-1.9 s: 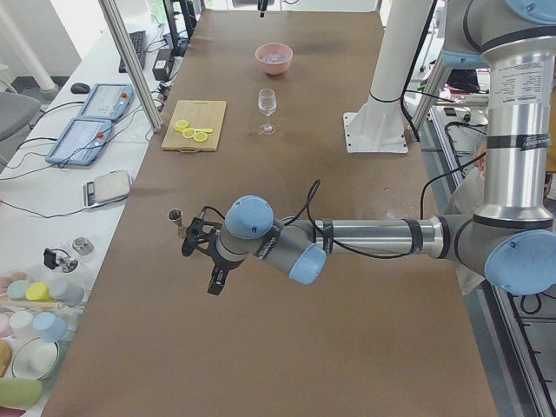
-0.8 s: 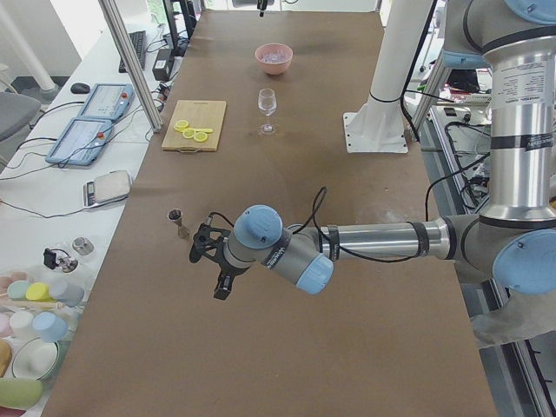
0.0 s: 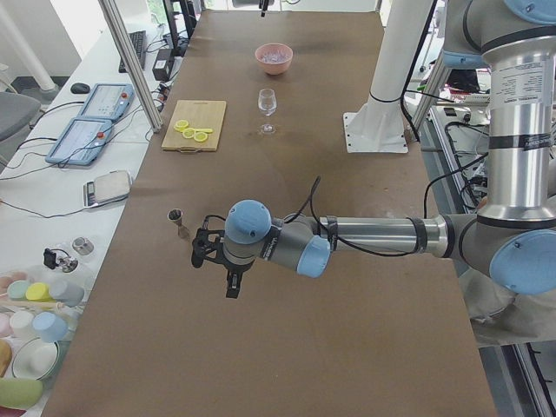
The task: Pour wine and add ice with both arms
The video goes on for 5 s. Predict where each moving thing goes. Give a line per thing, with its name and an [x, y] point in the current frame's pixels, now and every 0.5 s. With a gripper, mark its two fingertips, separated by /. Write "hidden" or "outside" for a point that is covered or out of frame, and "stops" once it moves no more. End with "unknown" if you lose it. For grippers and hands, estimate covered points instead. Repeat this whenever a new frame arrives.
robot's left gripper: [231, 290]/[236, 258] [249, 296]/[252, 264] [251, 295]/[257, 263] [214, 272]/[224, 242] [190, 255]/[201, 230] [187, 237]/[199, 215] [186, 227]/[196, 206] [192, 232]/[201, 211] [184, 233]/[192, 211] stops

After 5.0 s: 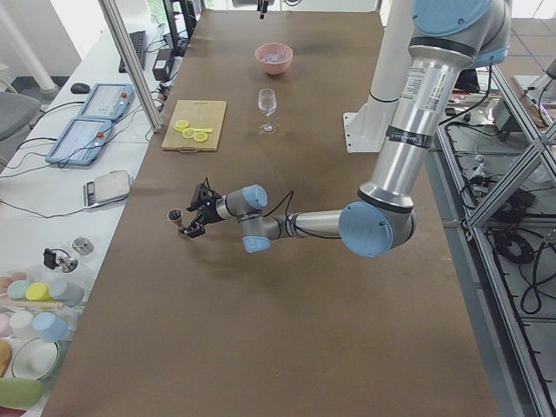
steel jigger: [178, 223] [178, 223] [178, 223] [178, 223] [178, 223] [174, 217] [170, 210] [167, 200] [172, 170] [177, 139] [184, 120]
metal reacher pole with white claw: hidden hidden hidden hidden hidden hidden hidden [31, 222] [39, 221] [47, 220] [50, 220]
robot's left gripper: [181, 231]/[188, 211] [180, 234]/[186, 214] [178, 235]/[184, 216] [177, 235]/[183, 216] [173, 234]/[178, 220] [170, 230]/[174, 218] [170, 228]/[172, 221] [161, 200]/[164, 194] [168, 159]/[171, 154] [175, 136]/[179, 132] [179, 126]/[183, 122]

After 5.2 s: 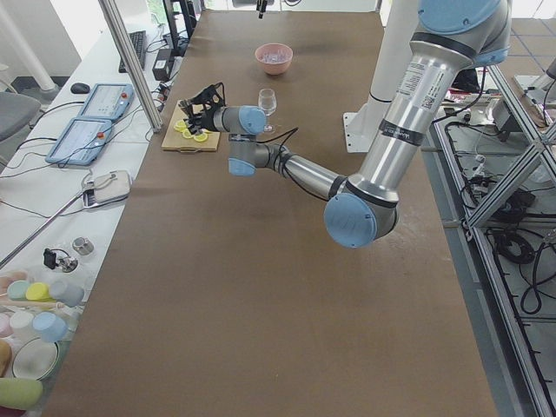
steel jigger: [188, 114] [212, 108] [237, 102] [255, 97] [255, 93] [254, 90] [252, 89] [251, 89] stops
metal reacher pole with white claw: [50, 220] [55, 207] [60, 195] [64, 189] [63, 200] stops
robot's left gripper: [189, 121]/[193, 118] [206, 114]/[210, 113] [234, 106]/[238, 105] [248, 99]/[252, 99] [248, 95]/[252, 96] [247, 92]/[250, 94] [246, 89]/[249, 92] [244, 89]/[247, 93] stops

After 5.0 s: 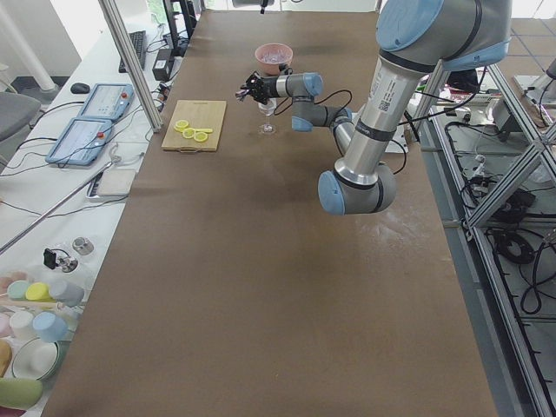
steel jigger: [248, 89] [245, 86] [243, 82] [233, 87] [203, 118] [186, 148] [178, 176] [179, 196] [182, 206] [186, 215] [187, 218]
robot's left gripper: [241, 88]/[243, 93] [240, 86]/[242, 91] [240, 80]/[242, 85] [226, 85]/[229, 88] [192, 122]/[195, 123] [177, 149]/[180, 147] [172, 182]/[175, 179] [175, 207]/[177, 202] [182, 218]/[183, 213] [183, 222]/[185, 215] [183, 223]/[187, 209]
robot's right gripper: [261, 15]/[261, 8] [261, 15]/[261, 8] [261, 14]/[261, 8] [261, 14]/[261, 8] [260, 15]/[261, 8] [259, 24]/[261, 18] [261, 33]/[263, 27] stops

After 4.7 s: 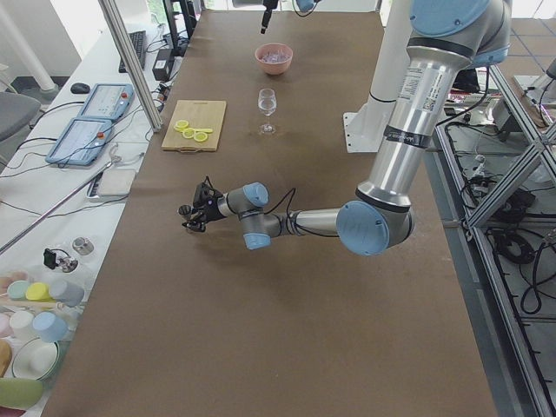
clear ice cube: [275, 59] [275, 59] [275, 59] [275, 59] [275, 59] [275, 59] [275, 59] [270, 58] [266, 57] [263, 59] [268, 74]
robot's left gripper: [183, 225]/[186, 214] [184, 221]/[190, 202] [189, 222]/[197, 200] [179, 220]/[189, 197] [175, 206]/[184, 182] [176, 201]/[184, 175] [175, 200]/[183, 175] [175, 200]/[183, 175] [175, 198]/[182, 173] [171, 196]/[179, 170] [176, 220]/[181, 191]
robot's right gripper: [262, 35]/[265, 30] [262, 35]/[265, 29] [262, 35]/[265, 29] [266, 42]/[268, 36] [273, 54]/[275, 47] [275, 60]/[278, 54] [275, 62]/[277, 56] [275, 60]/[276, 57] [269, 55]/[270, 53] [264, 63]/[264, 60] [273, 80]/[273, 77]

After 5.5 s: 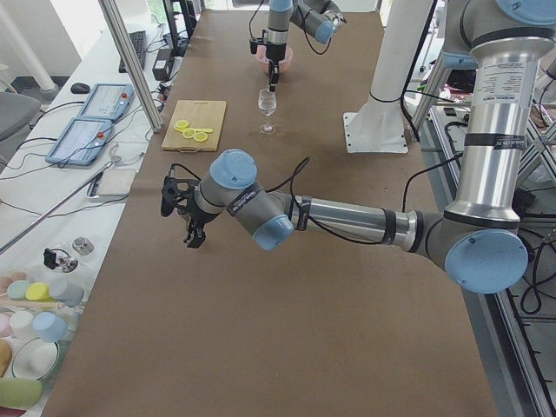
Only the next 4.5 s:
clear ice cube: [272, 90] [270, 97] [269, 104] [268, 109] stops
robot's left gripper: [187, 242]/[189, 211] [188, 245]/[189, 214] [187, 242]/[188, 210] [186, 216]/[183, 184] [190, 177]/[184, 146] [179, 181]/[174, 148] [168, 224]/[175, 194] [178, 262]/[191, 233] [211, 288]/[222, 258] [218, 279]/[228, 247]
robot's right gripper: [272, 95]/[271, 92] [271, 97]/[270, 94] [270, 96]/[269, 91] [266, 80]/[264, 71] [256, 57]/[254, 48] [248, 40]/[246, 30] [249, 26]/[245, 15] [256, 12]/[251, 2] [264, 4]/outside outside

